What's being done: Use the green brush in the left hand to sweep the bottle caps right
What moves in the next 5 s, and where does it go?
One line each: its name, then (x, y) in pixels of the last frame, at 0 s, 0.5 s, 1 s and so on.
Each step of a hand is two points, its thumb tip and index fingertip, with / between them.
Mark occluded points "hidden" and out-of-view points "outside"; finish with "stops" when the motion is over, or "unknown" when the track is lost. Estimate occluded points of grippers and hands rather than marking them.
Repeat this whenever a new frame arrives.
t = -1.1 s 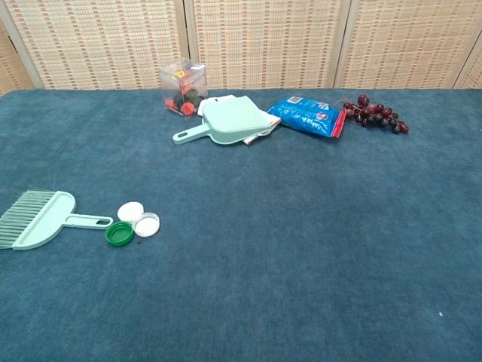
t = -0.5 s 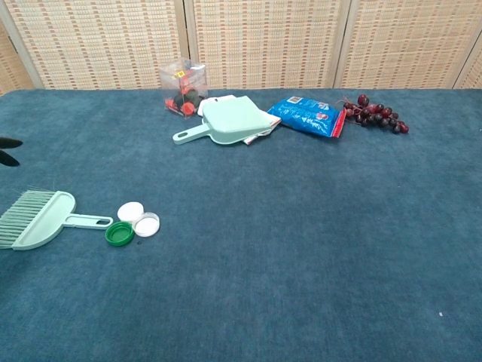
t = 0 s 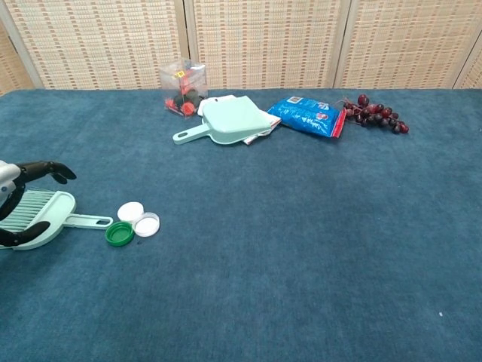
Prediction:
mint green brush: (44, 219) (44, 219) (44, 219) (41, 222) (47, 205) (70, 175) (91, 197) (139, 211) (180, 203) (125, 196) (44, 201)
white flat-topped bottle cap: (130, 212) (130, 212) (130, 212) (130, 212) (130, 212) (130, 212) (131, 212) (148, 212) (184, 212) (191, 212) (191, 212)
white hollow bottle cap: (146, 224) (146, 224) (146, 224) (146, 224) (146, 224) (146, 224) (147, 224) (160, 225) (191, 232) (196, 234) (196, 234)
green bottle cap: (120, 234) (120, 234) (120, 234) (120, 234) (120, 234) (120, 234) (120, 234) (135, 237) (176, 251) (187, 257) (187, 257)
left robot hand: (50, 224)/(76, 178) (60, 234)/(82, 202) (81, 235)/(100, 207) (81, 229)/(89, 216) (88, 198)/(96, 183) (78, 154)/(80, 141) (103, 178)/(107, 167) (160, 193)/(165, 182) (203, 188)/(209, 174) (157, 189)/(164, 175) (82, 203)/(94, 179)

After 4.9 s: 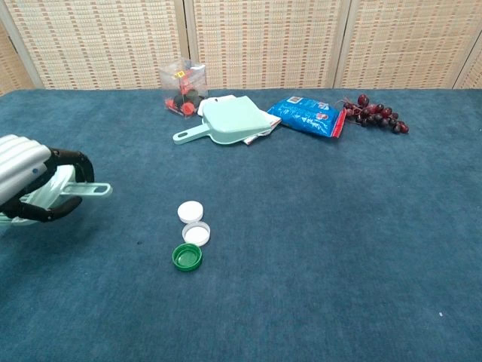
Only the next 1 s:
mint green brush: (41, 195) (57, 222) (57, 222)
left robot hand: (81, 198)/(90, 184) (86, 223)/(113, 158) outside

